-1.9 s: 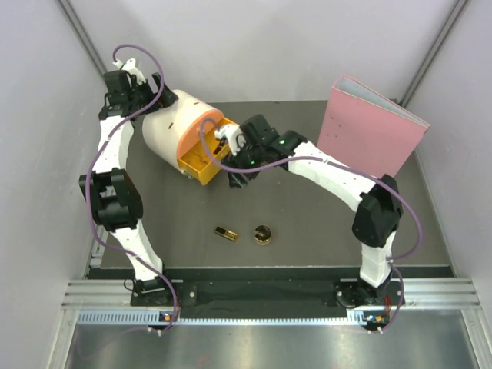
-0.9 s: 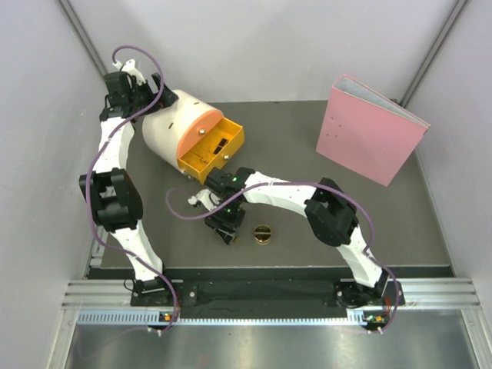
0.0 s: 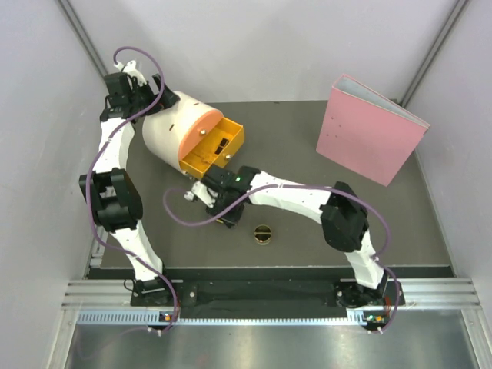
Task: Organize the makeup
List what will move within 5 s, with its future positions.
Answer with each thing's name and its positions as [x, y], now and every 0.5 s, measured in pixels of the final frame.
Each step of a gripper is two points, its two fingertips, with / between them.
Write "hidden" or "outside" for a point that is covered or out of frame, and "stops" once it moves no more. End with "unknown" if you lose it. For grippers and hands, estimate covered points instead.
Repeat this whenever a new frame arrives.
black and gold lipstick: [224, 222] [213, 135] [208, 141] [198, 162] [195, 164] [194, 165] [191, 163] hidden hidden hidden hidden
yellow drawer: [211, 151] [211, 151] [211, 151] [211, 151] [211, 151] [211, 151] [207, 148] [198, 144] [194, 142] stops
robot's right gripper: [230, 223]/[231, 220] [214, 143]/[216, 142] [211, 153]/[213, 152] [207, 152]/[213, 149] [229, 149]/[229, 149] [238, 142]/[238, 142] [231, 144]/[231, 144] [209, 143]/[209, 143] [216, 153]/[217, 154] [214, 152]/[220, 157] [215, 158]/[219, 165]

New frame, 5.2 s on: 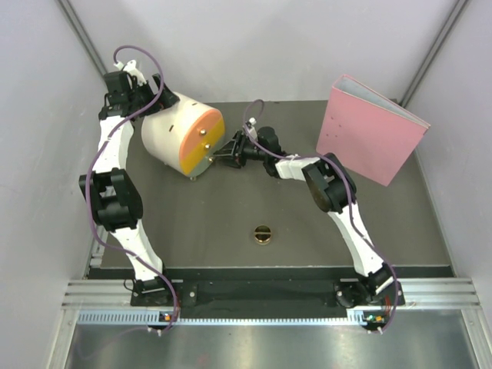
grey-green drawer: [201, 155] [201, 155] [201, 155] [204, 156] [211, 159] [218, 163] stops
robot's right gripper: [214, 156]/[217, 162] [211, 161]/[214, 166] [209, 160]/[210, 162] [213, 163]/[214, 165] [222, 167]/[223, 169] [233, 173]/[234, 174] [233, 174]/[240, 180] [248, 174]/[259, 175] [253, 204]/[266, 193] [260, 236]/[271, 220] [257, 243]/[267, 226]

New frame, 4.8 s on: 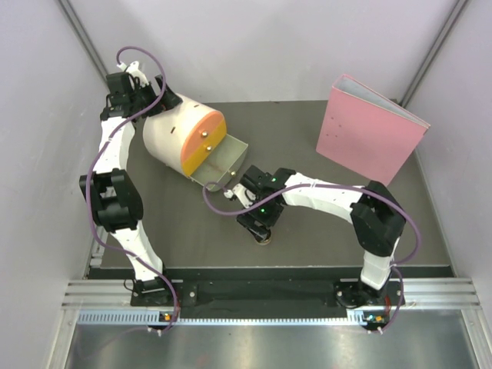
round gold compact: [263, 234] [260, 234] [255, 221] hidden [222, 160] [220, 161] [220, 162] stops
robot's right gripper: [259, 241]/[269, 225] [258, 238]/[262, 231] [250, 224]/[256, 214] [219, 184]/[226, 174] [221, 163]/[229, 155] [217, 163]/[225, 155] [216, 166]/[225, 159] [214, 167]/[228, 157] [225, 146]/[237, 138] [260, 147]/[260, 147] [246, 162]/[246, 162]

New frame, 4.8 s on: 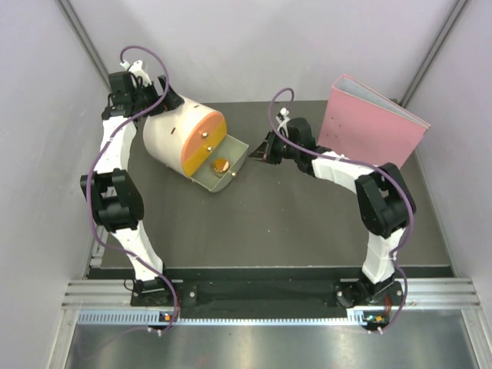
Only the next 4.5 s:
round gold compact: [221, 165] [219, 165] [209, 159] hidden hidden hidden hidden hidden hidden hidden
grey-green drawer: [219, 163] [218, 162] [209, 158] [205, 157] stops
robot's left gripper: [163, 107]/[183, 102] [163, 107]/[183, 102] [163, 107]/[183, 102] [160, 107]/[181, 102] [160, 107]/[181, 102] [160, 107]/[181, 102] [160, 105]/[180, 100] [152, 89]/[174, 83] [133, 69]/[159, 63] [136, 100]/[162, 93]
robot's right gripper: [249, 157]/[249, 157] [237, 164]/[237, 164] [223, 157]/[223, 157] [213, 154]/[213, 154] [211, 153]/[211, 153] [215, 156]/[215, 156] [231, 155]/[232, 155] [237, 158]/[243, 159] [250, 153]/[265, 153] [273, 153]/[297, 148]

